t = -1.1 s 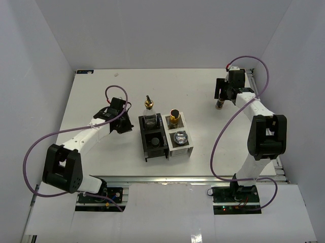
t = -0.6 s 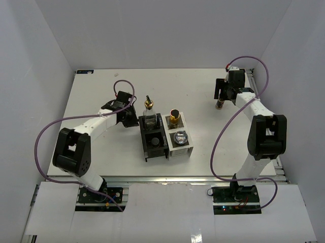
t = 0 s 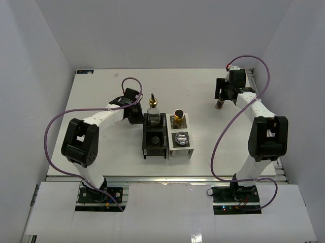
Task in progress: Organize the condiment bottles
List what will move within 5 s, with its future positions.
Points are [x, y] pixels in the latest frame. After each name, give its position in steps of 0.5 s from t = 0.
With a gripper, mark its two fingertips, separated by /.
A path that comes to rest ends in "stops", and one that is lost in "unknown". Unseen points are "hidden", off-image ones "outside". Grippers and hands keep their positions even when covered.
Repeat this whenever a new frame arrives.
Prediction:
small spice bottle: [220, 103] [220, 103] [220, 103] [220, 103] [220, 90] [191, 103] [170, 130] [155, 134] [152, 135] stops
robot's left gripper: [144, 123]/[144, 123] [132, 123]/[132, 123] [114, 118]/[128, 111] [112, 123]/[127, 117] [110, 126]/[126, 121] [109, 128]/[124, 123] [107, 129]/[123, 123] [106, 128]/[122, 122] stops
robot's right gripper: [217, 95]/[230, 95] [217, 94]/[229, 95] [216, 96]/[228, 96] [219, 97]/[227, 97] [219, 79]/[228, 79] [193, 100]/[201, 96] [173, 127]/[177, 121] [158, 131]/[162, 124] [152, 133]/[156, 127] stops

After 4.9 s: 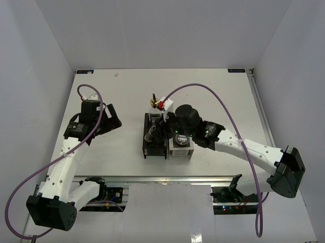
robot's left gripper: [104, 129]/[120, 123] [104, 129]/[120, 123] [104, 129]/[120, 123] [103, 128]/[119, 122] [103, 127]/[119, 121] [103, 127]/[119, 120] [103, 126]/[120, 120] [112, 109]/[127, 106] [115, 105]/[130, 105] [114, 110]/[128, 112] [114, 111]/[128, 113]
robot's right gripper: [151, 133]/[157, 127] [147, 131]/[153, 124] [148, 129]/[154, 123] [149, 129]/[155, 123] [152, 133]/[158, 127] [150, 137]/[156, 129] [148, 136]/[157, 126] [155, 126]/[169, 112] [203, 110]/[224, 107] [214, 114]/[235, 115] [215, 116]/[235, 117]

